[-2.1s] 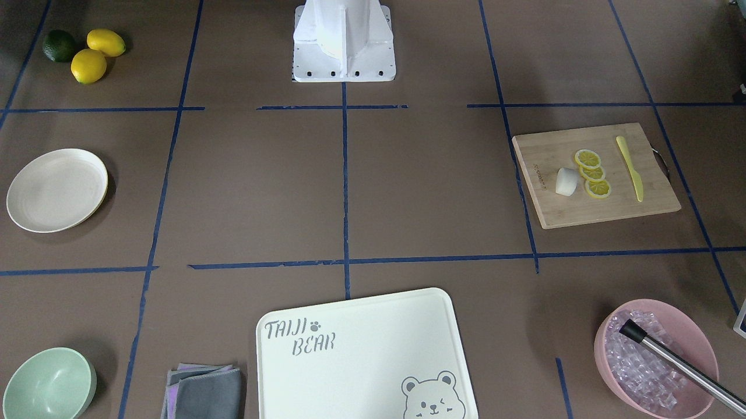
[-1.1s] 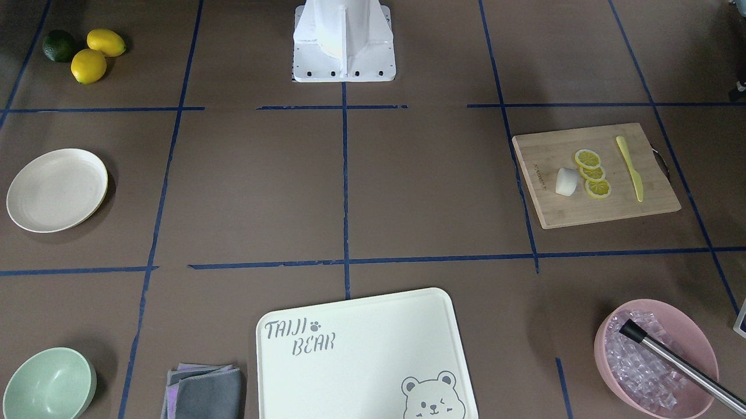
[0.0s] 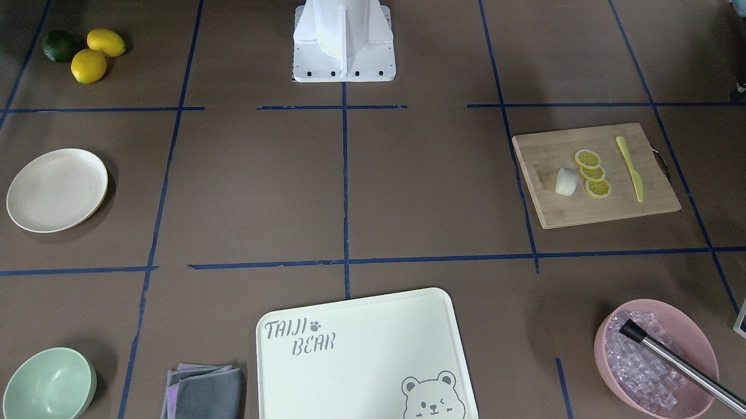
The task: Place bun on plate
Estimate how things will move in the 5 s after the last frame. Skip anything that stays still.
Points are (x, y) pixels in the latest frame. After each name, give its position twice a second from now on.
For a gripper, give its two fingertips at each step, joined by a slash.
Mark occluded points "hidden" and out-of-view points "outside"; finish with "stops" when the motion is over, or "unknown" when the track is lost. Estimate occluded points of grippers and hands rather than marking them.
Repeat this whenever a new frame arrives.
round white plate: (57, 190) (57, 190) (57, 190) (57, 190) (57, 190) (63, 190) (81, 190) (109, 189) (211, 182) (305, 176) (342, 174)
robot's right gripper: outside outside (44, 181)/(8, 186) (48, 189)/(14, 191) (47, 190)/(16, 192) (48, 189)/(24, 191) (43, 191)/(36, 191) (73, 185)/(70, 185) (210, 174)/(209, 174) (296, 166)/(294, 166) (310, 169)/(309, 169)

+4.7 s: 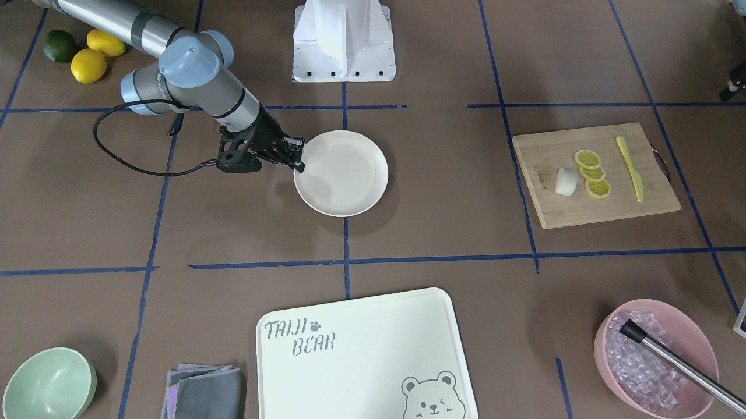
small white bun: (567, 182) (567, 182) (567, 182) (567, 182) (567, 182) (567, 182) (567, 182) (567, 182) (567, 182) (551, 178) (535, 175)
robot's left gripper: outside/(729, 99) outside/(729, 99) outside/(727, 97) (733, 106)/(691, 96) (653, 139)/(611, 129) (611, 162)/(570, 153) (588, 177)/(549, 169) (588, 181)/(549, 174) (587, 182)/(550, 175) (582, 185)/(552, 179) (570, 185)/(557, 182)
robot's right gripper: (305, 168)/(304, 168) (311, 169)/(310, 169) (317, 166)/(297, 167) (248, 162)/(217, 161) (141, 166)/(109, 167) (39, 162)/outside outside outside stops

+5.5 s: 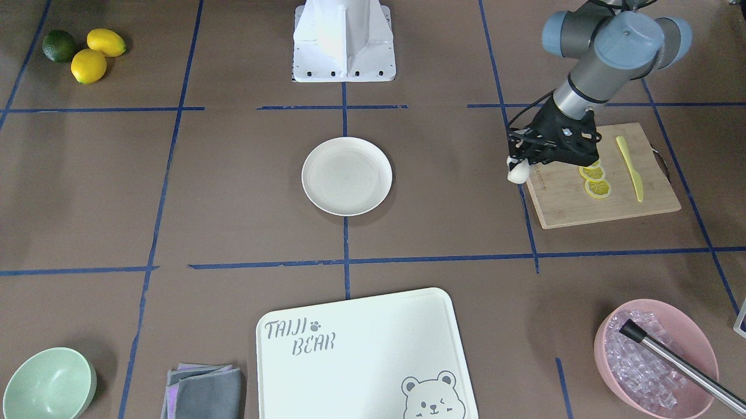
small white bun: (519, 171) (407, 148) (355, 157) (348, 173) stops
robot's left gripper: (527, 171)/(519, 170) (398, 140)/(390, 139) (350, 156)/(342, 157) (355, 173)/(347, 174) (356, 175)/(347, 176) (363, 172)/(337, 175) (378, 155)/(339, 157) (450, 135)/(407, 132) (605, 138)/(558, 130) outside/(744, 155) outside

